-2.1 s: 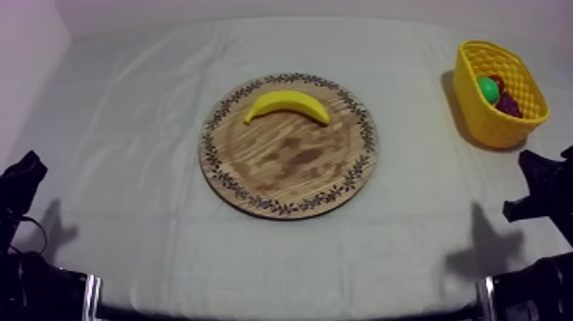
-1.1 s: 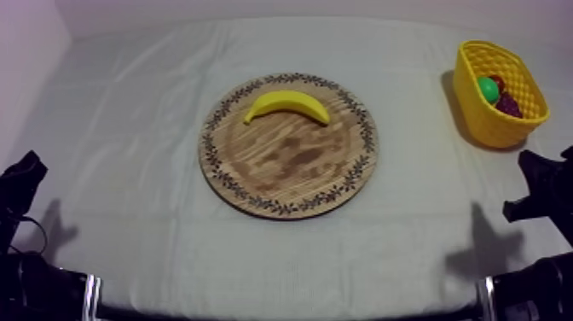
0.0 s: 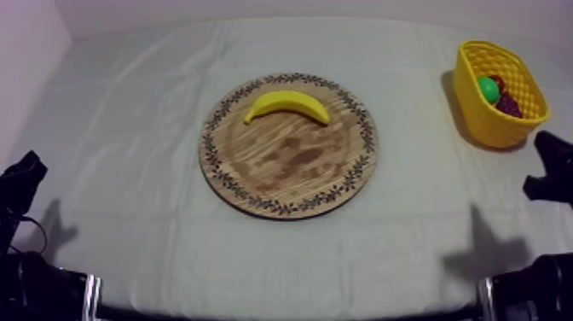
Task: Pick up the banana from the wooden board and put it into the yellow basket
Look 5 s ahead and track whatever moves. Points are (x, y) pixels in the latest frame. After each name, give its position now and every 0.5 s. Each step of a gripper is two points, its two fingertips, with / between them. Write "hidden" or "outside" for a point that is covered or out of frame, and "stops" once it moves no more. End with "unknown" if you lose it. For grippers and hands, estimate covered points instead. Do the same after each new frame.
robot's right gripper: (546, 150)/(547, 149) outside (535, 27)/(535, 26) (422, 53)/(422, 52) (354, 89)/(363, 69) (328, 91)/(350, 40) (306, 102)/(324, 52) (295, 112)/(312, 68) (295, 114)/(313, 73) (297, 120)/(314, 81) (299, 123)/(311, 92)

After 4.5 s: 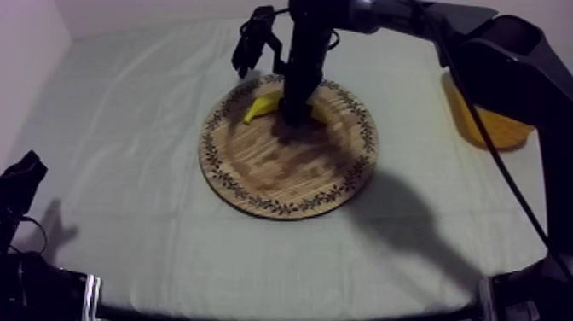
yellow banana: (286, 103) (290, 104) (294, 105) (323, 77) (395, 35) (479, 4) (507, 29) (510, 61) (497, 88) stops
robot's right gripper: (297, 120)/(314, 81) (299, 123)/(311, 92) (303, 116)/(309, 101) (336, 92)/(343, 78) (410, 28)/(422, 18) (479, 10)/(495, 7) (510, 44)/(527, 44) (509, 67)/(536, 70) (509, 61)/(549, 65) (525, 67)/(542, 68) outside

